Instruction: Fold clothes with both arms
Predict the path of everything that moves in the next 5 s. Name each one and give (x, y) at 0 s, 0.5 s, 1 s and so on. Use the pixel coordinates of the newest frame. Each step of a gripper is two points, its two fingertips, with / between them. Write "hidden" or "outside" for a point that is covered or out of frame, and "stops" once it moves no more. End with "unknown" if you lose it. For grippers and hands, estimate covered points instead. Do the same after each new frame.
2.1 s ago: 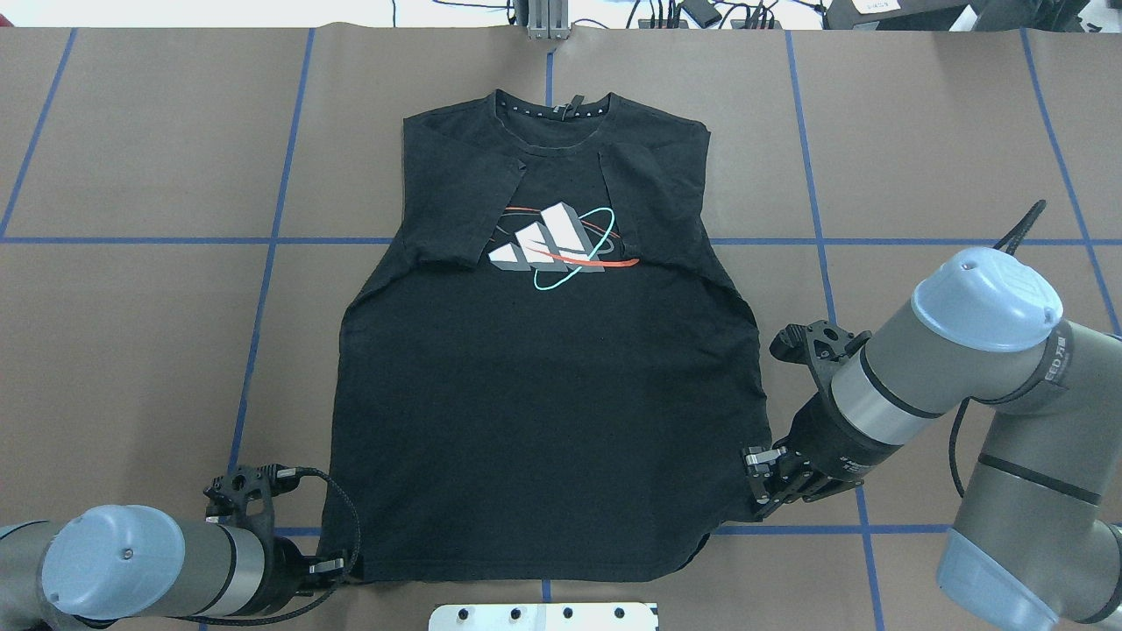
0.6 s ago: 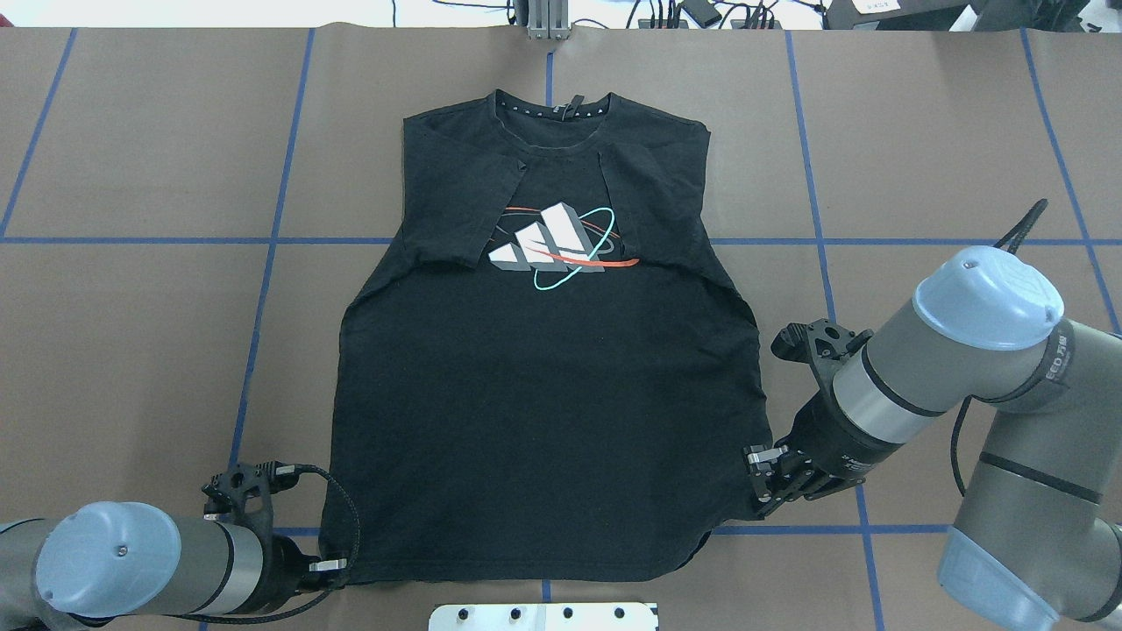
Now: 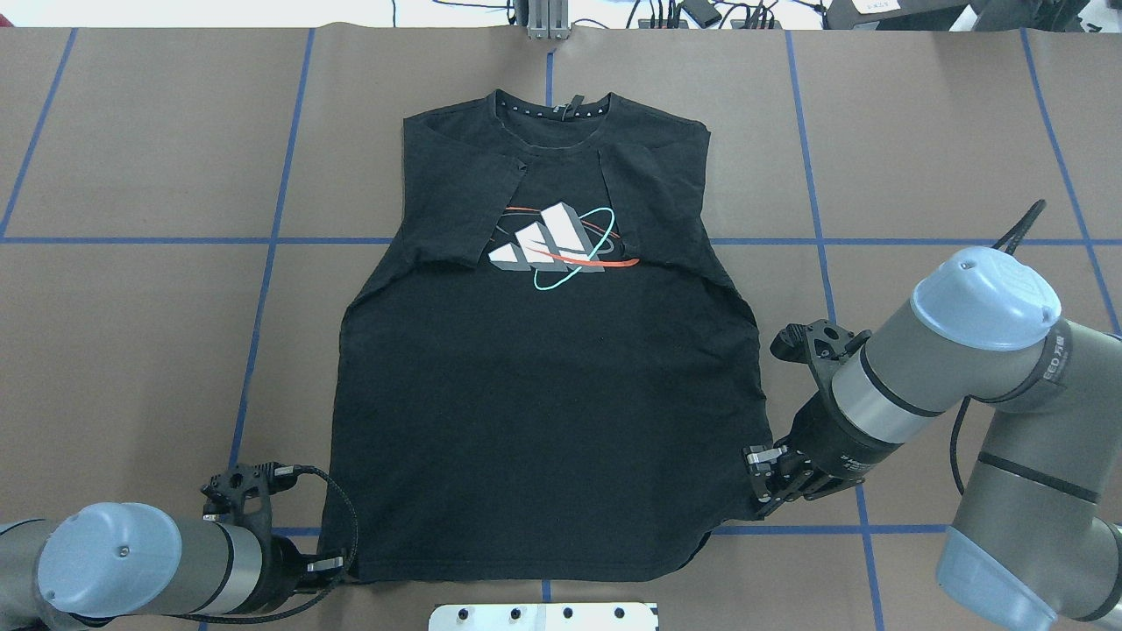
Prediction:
black T-shirt: (549, 358) (549, 358) (549, 358) (549, 363) (551, 372) (557, 418) (561, 428) (557, 375) (556, 328) (562, 303) (564, 292)
robot's left gripper: (316, 582)/(354, 574) (323, 582)/(350, 577) (337, 572)/(338, 572) (336, 560)/(337, 560) (318, 593)/(319, 593) outside outside (291, 554)/(292, 554) (272, 406)/(273, 406) (279, 321)/(280, 321) (316, 274)/(317, 274)
robot's right gripper: (756, 508)/(757, 508) (756, 508)/(757, 508) (756, 508)/(757, 508) (762, 492)/(763, 492) (790, 531)/(791, 531) (860, 598)/(861, 599) (890, 587)/(891, 587) (874, 465)/(875, 465) (863, 353)/(864, 354) (856, 273)/(857, 274) (818, 209)/(819, 209)

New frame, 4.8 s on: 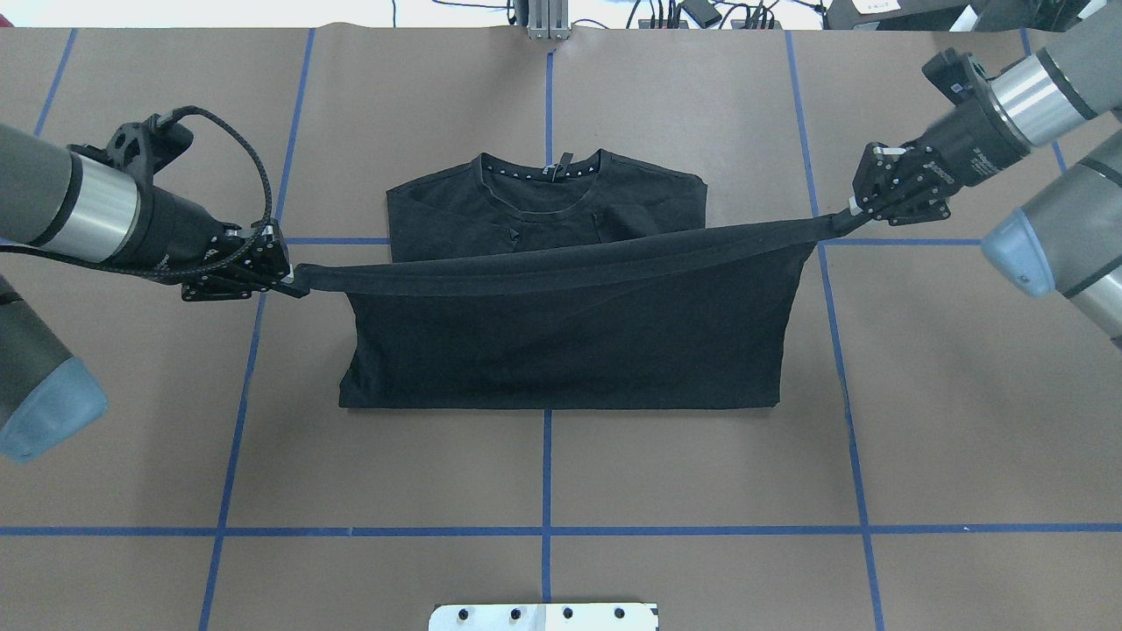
black T-shirt: (564, 294) (564, 287) (563, 279) (558, 268) stops
robot's left gripper: (303, 290)/(304, 290) (335, 244)/(336, 244) (358, 187)/(359, 187) (339, 163)/(340, 163) (330, 169)/(331, 169) (335, 167)/(336, 166) (349, 157)/(350, 156) (342, 159)/(360, 146) (317, 168)/(368, 132) (317, 163)/(368, 127) (319, 152)/(370, 114)
robot's right gripper: (836, 231)/(836, 231) (796, 181)/(797, 181) (777, 153)/(778, 154) (770, 141)/(771, 141) (785, 146)/(785, 146) (783, 143)/(784, 143) (769, 133)/(769, 133) (749, 129)/(766, 140) (739, 123)/(788, 154) (730, 189)/(781, 220) (727, 277)/(780, 303)

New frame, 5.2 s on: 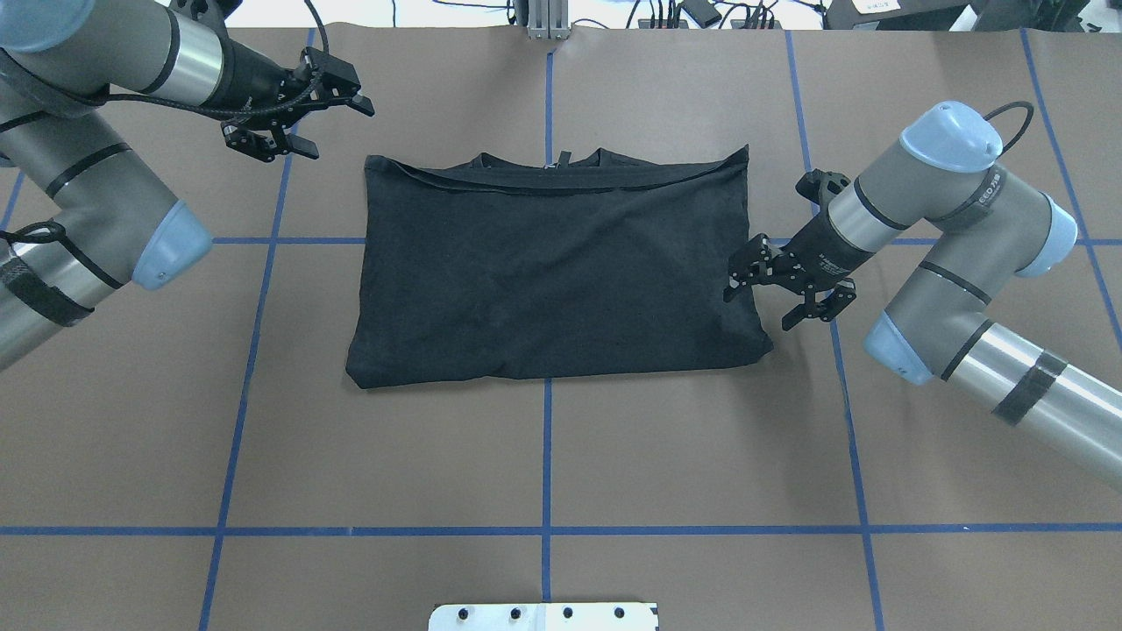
black T-shirt: (558, 268) (558, 268) (558, 268) (556, 268) (558, 277) (578, 330) (582, 369) (584, 406) stops
robot's left gripper: (319, 150)/(370, 112) (320, 147)/(371, 108) (321, 145)/(372, 105) (322, 144)/(373, 104) (321, 142)/(373, 102) (318, 143)/(369, 103) (315, 144)/(366, 104) (310, 151)/(361, 111) (296, 207)/(347, 172) (329, 281)/(382, 253) (341, 314)/(394, 289)
robot's right gripper: (727, 298)/(781, 324) (725, 318)/(779, 342) (726, 328)/(774, 349) (729, 338)/(758, 351) (747, 360)/(748, 361) (745, 451)/(747, 452) (672, 555)/(675, 556) (647, 559)/(681, 569) (652, 420)/(720, 451) (677, 313)/(739, 352) (686, 288)/(747, 329)

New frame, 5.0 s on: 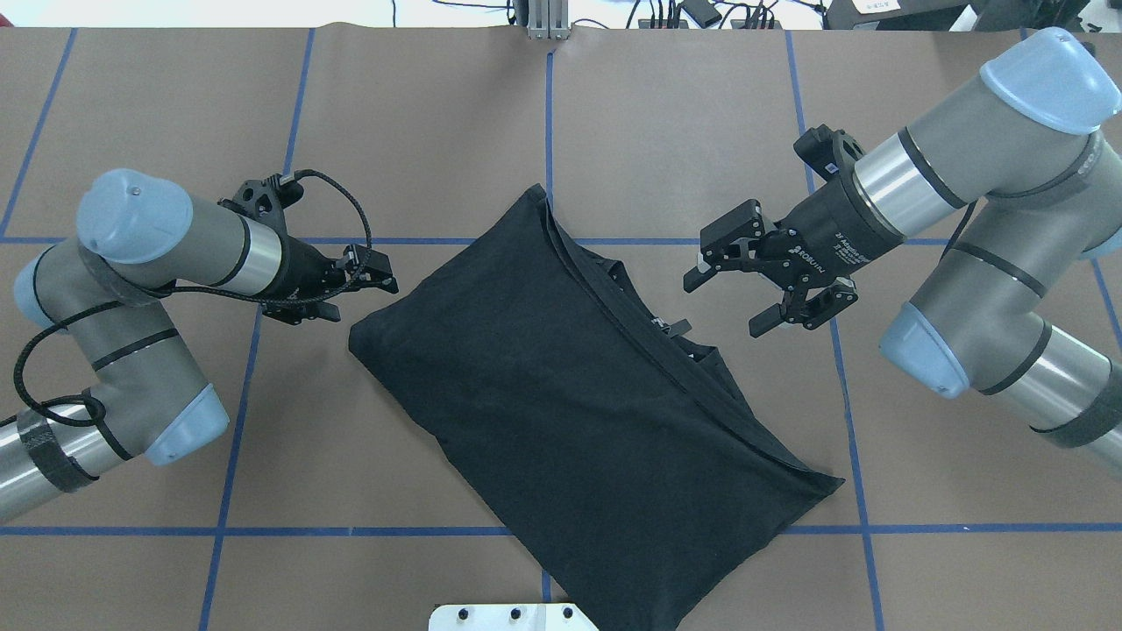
black T-shirt: (584, 408) (584, 408) (584, 408) (584, 408) (586, 408) (587, 408) (593, 393) (587, 366) (576, 341) (572, 330) (572, 330)
robot's left gripper: (340, 312)/(393, 287) (344, 337)/(398, 314) (346, 344)/(398, 322) (358, 343)/(394, 328) (379, 336)/(380, 335) (387, 321)/(388, 321) (414, 256)/(415, 255) (440, 191)/(441, 190) (466, 149)/(467, 148) (474, 135)/(477, 133) (453, 122)/(494, 102)

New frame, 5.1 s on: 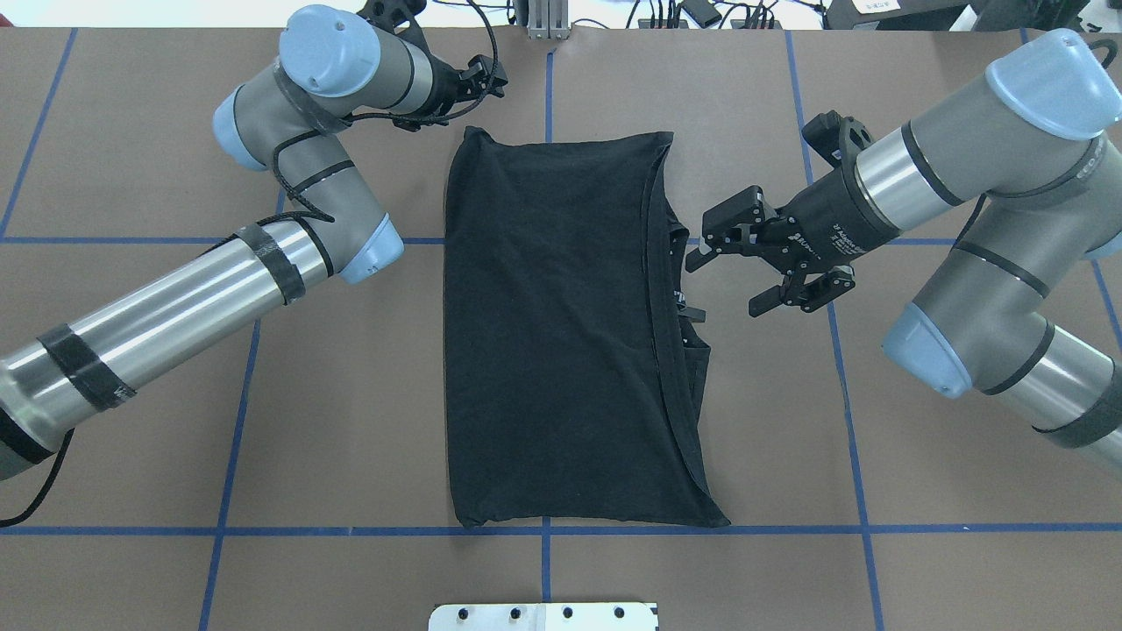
robot's left gripper: (449, 117)/(497, 94) (411, 127)/(467, 105) (347, 169)/(404, 149) (304, 196)/(362, 177) (293, 206)/(351, 187) stops
robot's right gripper: (688, 269)/(746, 309) (657, 284)/(714, 319) (636, 309)/(696, 327) (641, 386)/(710, 380) (659, 439)/(727, 422) (660, 450)/(726, 430) (661, 453)/(726, 433) (669, 447)/(734, 428) (677, 451)/(742, 432) (683, 448)/(748, 431) (696, 442)/(761, 426)

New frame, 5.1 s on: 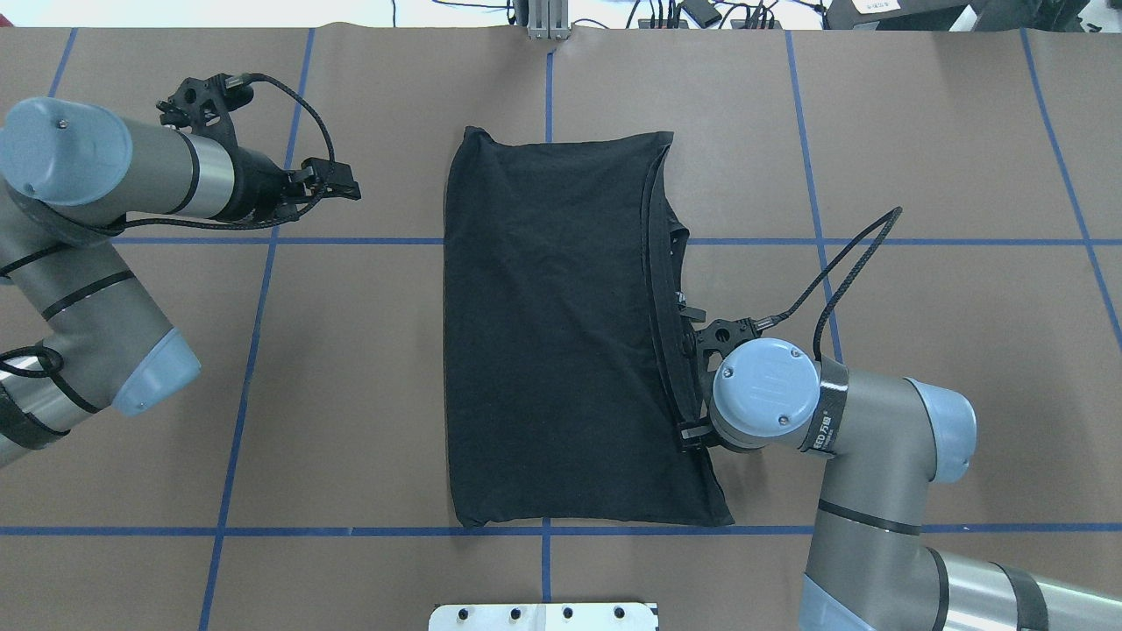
robot's right gripper: (699, 441)/(764, 424) (725, 428)/(790, 410) (724, 411)/(790, 393) (703, 431)/(768, 411) (692, 435)/(757, 414) (687, 438)/(751, 416) (689, 435)/(752, 413) (695, 424)/(758, 404) (693, 418)/(757, 397) (666, 414)/(729, 393) (668, 410)/(731, 390)

